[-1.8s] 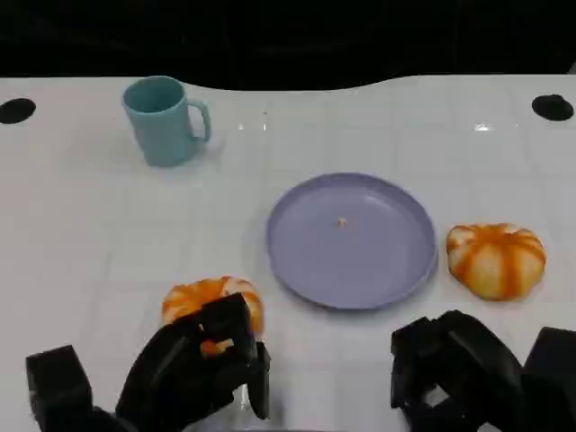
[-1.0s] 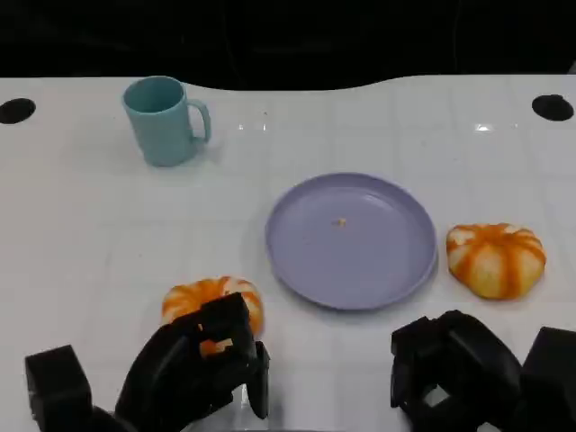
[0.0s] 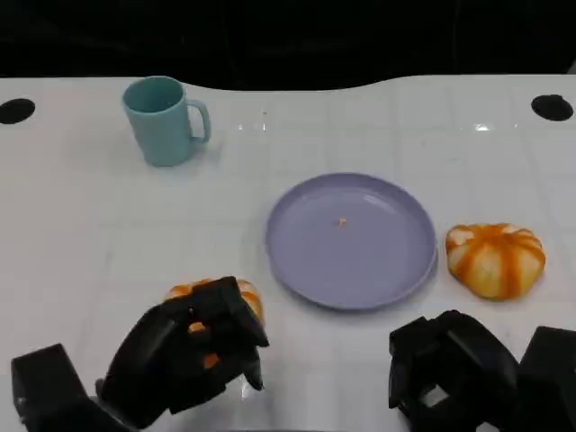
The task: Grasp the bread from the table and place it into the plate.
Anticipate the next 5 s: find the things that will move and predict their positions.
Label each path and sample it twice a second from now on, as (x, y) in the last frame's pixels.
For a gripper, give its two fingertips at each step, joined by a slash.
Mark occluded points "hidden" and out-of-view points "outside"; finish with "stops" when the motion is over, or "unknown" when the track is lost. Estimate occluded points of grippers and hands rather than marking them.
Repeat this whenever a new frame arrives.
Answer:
orange-striped bread bun: (212, 320) (212, 320) (212, 320) (212, 320) (212, 322) (214, 322) (216, 321) (218, 320) (212, 311) (208, 290) (224, 256)
left gripper: (259, 389)/(267, 345) (258, 364)/(276, 274) (249, 372)/(270, 255) (233, 377)/(261, 251) (215, 374)/(258, 257) (207, 368)/(254, 269) (205, 359)/(248, 283) (202, 354)/(242, 295) (203, 344)/(236, 284) (198, 325)/(232, 265) (212, 292)/(247, 229)

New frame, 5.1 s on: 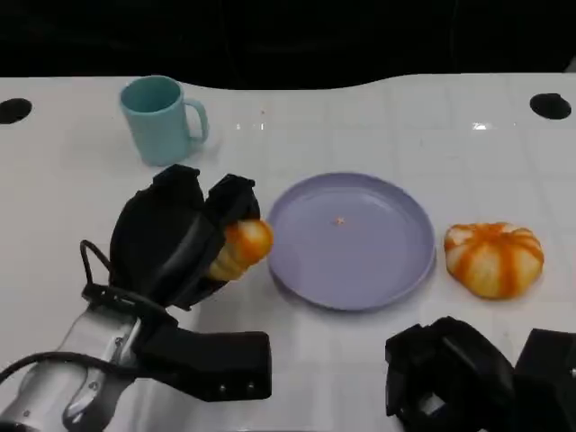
orange-striped bread bun: (228, 248) (259, 224) (308, 214) (327, 206) (358, 233) (370, 248) (370, 256) (369, 263) stops
left gripper: (216, 284)/(251, 221) (247, 261)/(284, 196) (295, 249)/(334, 188) (317, 242)/(356, 183) (319, 250)/(366, 172) (317, 262)/(363, 180) (314, 275)/(351, 201) (311, 289)/(338, 222) (259, 356)/(272, 328) (244, 409)/(239, 363) (247, 417)/(241, 369)
right gripper: (410, 430)/(390, 414) (409, 430)/(389, 417) (405, 430)/(384, 428) (396, 430)/(376, 430) (397, 430)/(377, 423) (398, 430)/(378, 421) (399, 430)/(379, 423) (400, 430)/(381, 424) (402, 430)/(383, 428) stops

